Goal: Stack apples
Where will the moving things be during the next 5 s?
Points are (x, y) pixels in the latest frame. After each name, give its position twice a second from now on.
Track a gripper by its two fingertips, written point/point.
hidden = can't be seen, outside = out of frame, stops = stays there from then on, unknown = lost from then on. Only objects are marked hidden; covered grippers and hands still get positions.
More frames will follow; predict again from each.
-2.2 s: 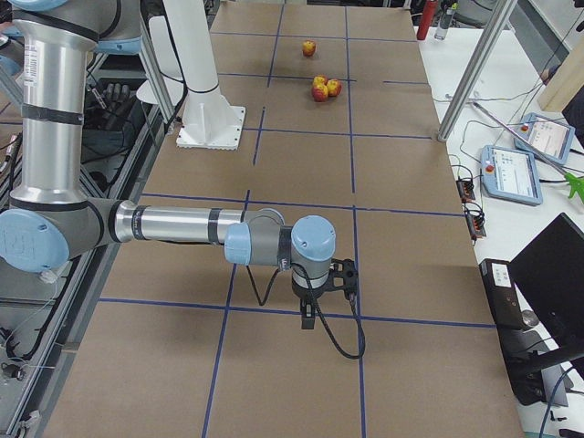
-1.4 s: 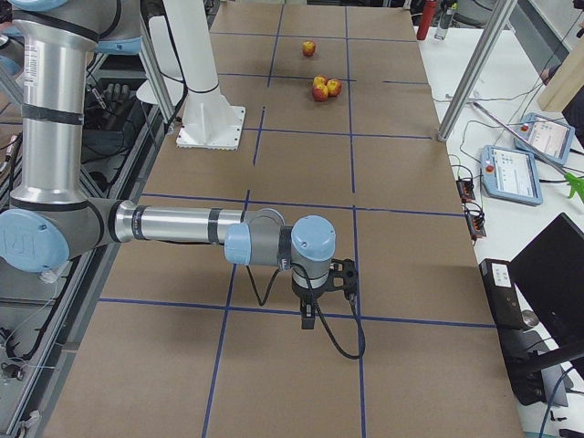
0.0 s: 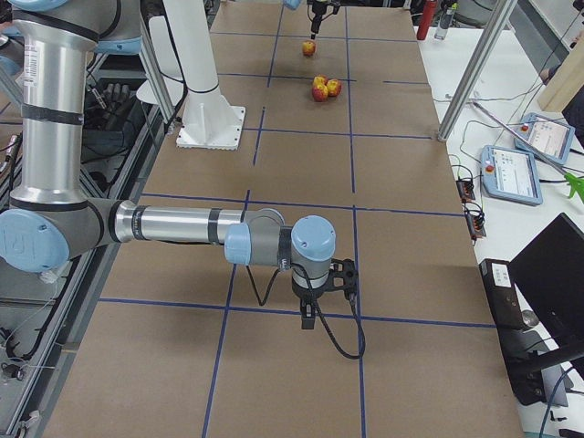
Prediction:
red-yellow apple: (308, 48) (308, 48) (308, 48) (308, 48) (314, 48) (323, 48) (326, 55) (325, 66) (325, 75) stops
right gripper: (312, 39)/(313, 33) (310, 44)/(311, 37) (308, 48)/(309, 42) (307, 52)/(308, 46) (313, 52)/(314, 45) (323, 51)/(324, 44) (327, 59)/(327, 51) (327, 70)/(327, 63) (327, 80)/(327, 72) stops

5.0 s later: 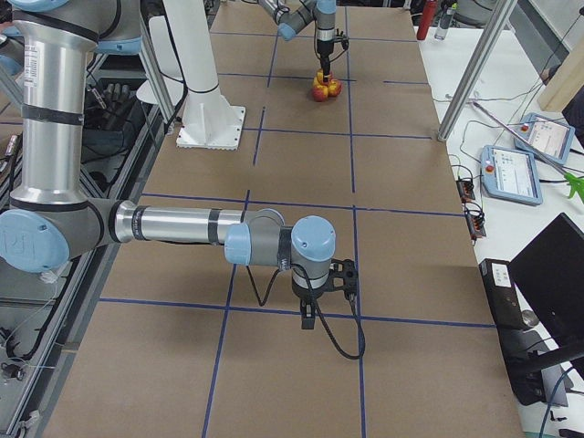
right gripper: (326, 82)/(326, 74) (326, 80)/(326, 72) (326, 77)/(326, 68) (329, 53)/(329, 45) (332, 29)/(332, 21) (334, 11)/(334, 4) outside outside outside outside outside

